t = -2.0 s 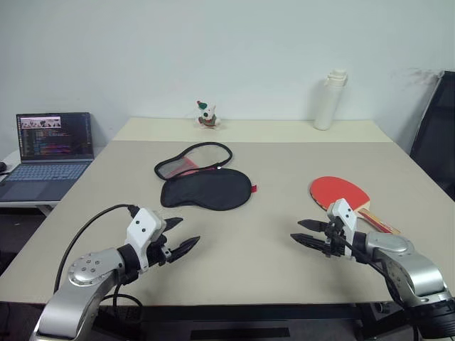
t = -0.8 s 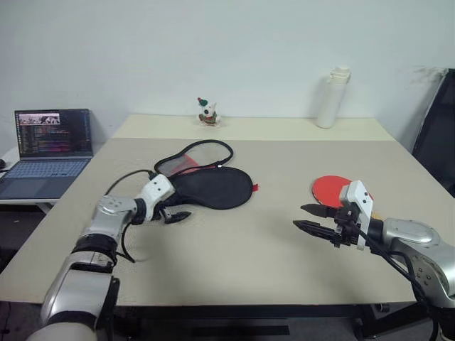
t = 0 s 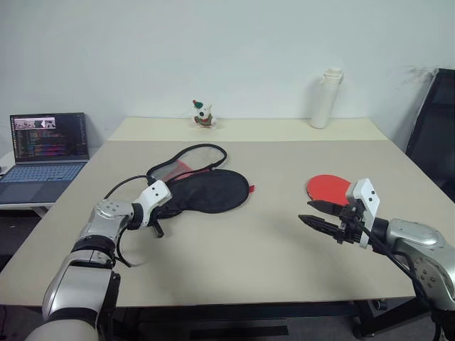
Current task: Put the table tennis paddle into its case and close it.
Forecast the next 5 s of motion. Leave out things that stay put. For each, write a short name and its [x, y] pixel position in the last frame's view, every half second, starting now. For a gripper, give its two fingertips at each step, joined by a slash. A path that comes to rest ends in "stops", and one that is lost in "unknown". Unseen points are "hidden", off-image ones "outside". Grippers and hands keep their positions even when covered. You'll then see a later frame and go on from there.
black and red paddle case: [199, 180] [226, 187] [234, 188] [237, 193] [238, 193] [239, 193] [235, 193] [245, 196] [248, 198] [250, 198] [245, 198]
left gripper: [181, 211]/[177, 207] [242, 205]/[240, 202] [263, 202]/[261, 199] [269, 187]/[261, 183] [206, 193]/[189, 176] [203, 192]/[186, 175] [203, 194]/[186, 177] [217, 203]/[203, 182] [223, 203]/[210, 182] [234, 205]/[223, 181] [264, 212]/[259, 183]
right gripper: [298, 216]/[306, 202] [306, 214]/[315, 202] [308, 216]/[318, 204] [305, 200]/[317, 191] [274, 213]/[296, 205] [263, 211]/[279, 198] [260, 210]/[266, 205] [286, 211]/[290, 206] [293, 205]/[297, 201] [338, 196]/[360, 185] [351, 210]/[373, 203]

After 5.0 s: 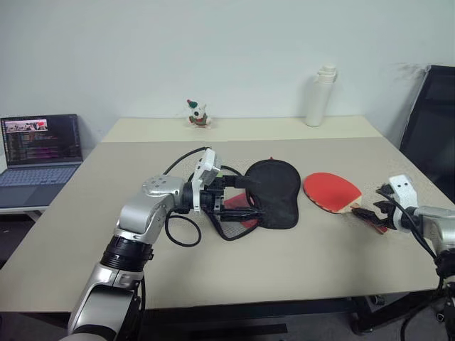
red table tennis paddle: [339, 197] [339, 197] [356, 187] [296, 175] [276, 178] [274, 182] stops
left gripper: [264, 212]/[259, 183] [259, 213]/[254, 184] [247, 214]/[239, 187] [237, 219]/[228, 192] [236, 224]/[226, 197] [236, 224]/[225, 196] [235, 224]/[224, 197] [235, 223]/[223, 196] [234, 222]/[223, 195] [215, 216]/[207, 200] [197, 208]/[194, 205]
right gripper: [351, 210]/[373, 203] [351, 212]/[366, 207] [365, 206]/[376, 202] [303, 201]/[312, 198] [279, 203]/[288, 200] [275, 205]/[285, 203] [271, 207]/[282, 204] [270, 209]/[282, 205] [261, 203]/[282, 199] [263, 197]/[285, 189] [276, 196]/[296, 183]

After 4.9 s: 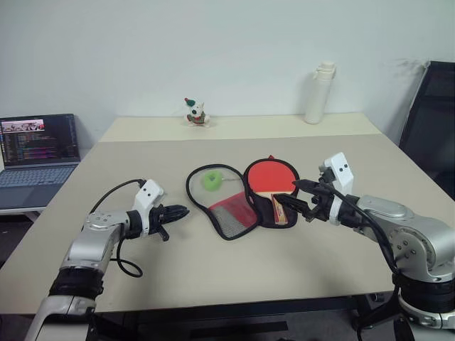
black and red paddle case: [243, 197] [256, 192] [270, 187] [274, 189] [276, 191] [273, 191] [266, 191] [262, 192] [250, 214] [249, 239] [246, 244]
red table tennis paddle: [272, 184] [274, 184] [275, 185] [274, 184] [275, 185] [273, 184] [266, 185] [262, 186] [249, 208] [248, 230] [245, 234]
green zipper charm: [213, 180] hidden hidden hidden [217, 180] [215, 180] [208, 182] [206, 182] [208, 185] [211, 195] [209, 198]
left gripper: [190, 212]/[187, 208] [223, 194]/[221, 191] [257, 177]/[255, 174] [262, 172]/[259, 169] [230, 180]/[227, 177] [219, 180]/[217, 178] [217, 181]/[214, 179] [205, 206]/[203, 203] [208, 237]/[206, 234] [213, 248]/[211, 245] [214, 249]/[212, 246]
right gripper: [273, 195]/[292, 183] [290, 197]/[309, 185] [306, 200]/[327, 188] [308, 199]/[329, 190] [288, 196]/[307, 191] [284, 198]/[303, 193] [276, 199]/[287, 196] [270, 201]/[276, 198] [258, 226]/[262, 222] [260, 251]/[263, 247] [258, 255]/[261, 251]

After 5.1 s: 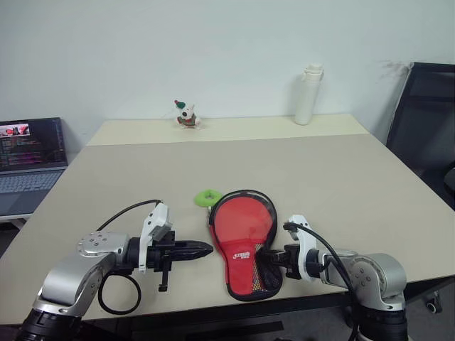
black and red paddle case: [245, 244] [250, 244] [252, 244] [252, 244] [252, 244] stops
red table tennis paddle: [244, 234] [249, 235] [251, 235] [250, 235] [251, 235] [252, 235] stops
green zipper charm: [208, 198] [212, 198] [215, 197] [214, 197] [215, 196] [217, 197] [218, 197] [220, 198] [218, 180] [240, 180] [266, 179]
left gripper: [214, 249]/[212, 247] [208, 225]/[206, 222] [205, 198]/[190, 188] [224, 202]/[208, 193] [227, 201]/[210, 193] [224, 200]/[212, 194] [221, 199]/[215, 195] [219, 198]/[216, 195] [217, 177]/[213, 174] [241, 178]/[237, 175] [269, 178]/[265, 175]
right gripper: [257, 255]/[260, 251] [264, 254]/[280, 239] [239, 228]/[257, 211] [231, 233]/[250, 215] [232, 232]/[251, 214] [230, 231]/[249, 213] [229, 230]/[247, 213] [228, 232]/[247, 216] [235, 232]/[253, 220] [238, 235]/[255, 223] [240, 238]/[257, 226]

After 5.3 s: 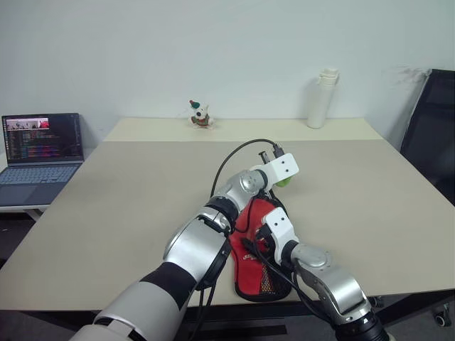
black and red paddle case: [256, 245] [254, 246] [254, 246] [255, 245] [256, 245] [257, 245] [259, 246] [261, 247] [264, 247] [267, 249] [267, 249]
red table tennis paddle: [255, 236] [253, 236] [253, 236] [255, 236] [255, 236] [256, 236] [258, 237] [260, 237] [263, 238] [267, 239] [267, 239]
green zipper charm: [282, 178] [285, 194] [286, 201] [286, 201] [287, 200] [292, 203] [305, 208] [318, 214] [330, 259] [328, 319] [313, 334]
left gripper: [286, 178]/[282, 175] [300, 184]/[283, 181] [292, 186]/[271, 180] [270, 199]/[256, 184] [264, 214]/[253, 195] [265, 224]/[254, 204] [267, 227]/[257, 206] [269, 230]/[260, 209] [278, 231]/[268, 209] [284, 231]/[273, 209] [284, 231]/[273, 209]
right gripper: [241, 239]/[259, 227] [239, 239]/[256, 227] [249, 228]/[268, 217] [277, 200]/[298, 190] [284, 195]/[303, 187] [287, 202]/[301, 194] [303, 208]/[312, 202] [319, 215]/[323, 210] [329, 259]/[333, 254] [326, 321]/[332, 314] [323, 339]/[331, 332]

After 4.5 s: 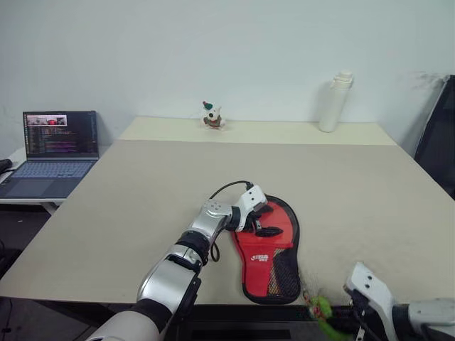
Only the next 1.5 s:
green zipper charm: [328, 319] [313, 334] [300, 327] [288, 320]
left gripper: [284, 231]/[273, 209] [284, 231]/[273, 209] [275, 229]/[265, 207] [267, 227]/[257, 206]
right gripper: [326, 321]/[332, 314] [323, 339]/[331, 332] [311, 278]/[320, 269] [298, 217]/[309, 205]

